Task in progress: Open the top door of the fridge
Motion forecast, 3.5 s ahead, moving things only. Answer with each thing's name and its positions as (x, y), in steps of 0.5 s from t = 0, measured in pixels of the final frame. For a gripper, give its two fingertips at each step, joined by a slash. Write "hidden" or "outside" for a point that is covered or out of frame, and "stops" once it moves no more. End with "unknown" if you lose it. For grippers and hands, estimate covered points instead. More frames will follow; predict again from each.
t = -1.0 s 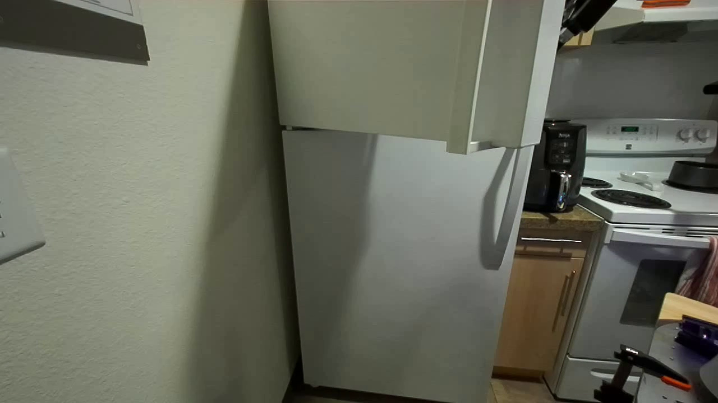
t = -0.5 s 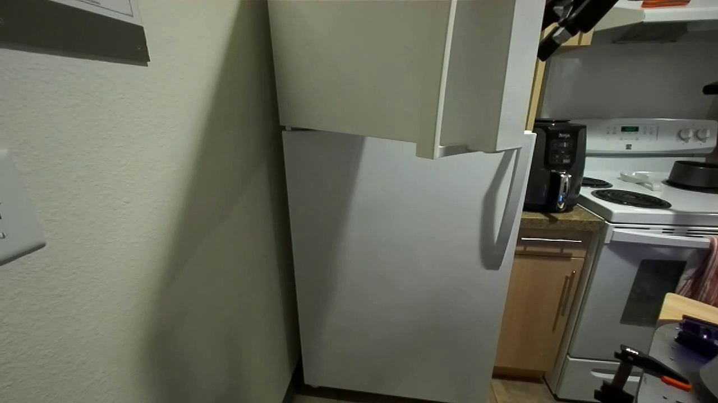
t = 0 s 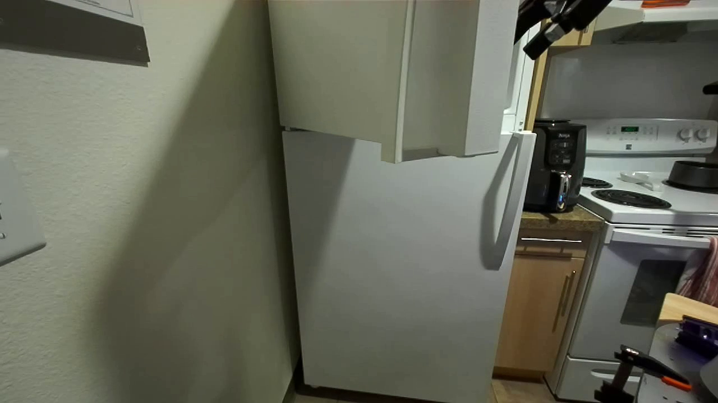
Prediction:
white freezer door: (397, 74) (380, 76) (365, 79) (352, 81) (304, 81) (231, 82) (182, 78) (152, 75)
gripper: (503, 47)/(526, 55) (484, 46)/(509, 56) (465, 48)/(491, 58) (442, 36)/(468, 46) outside/(434, 2) outside stops

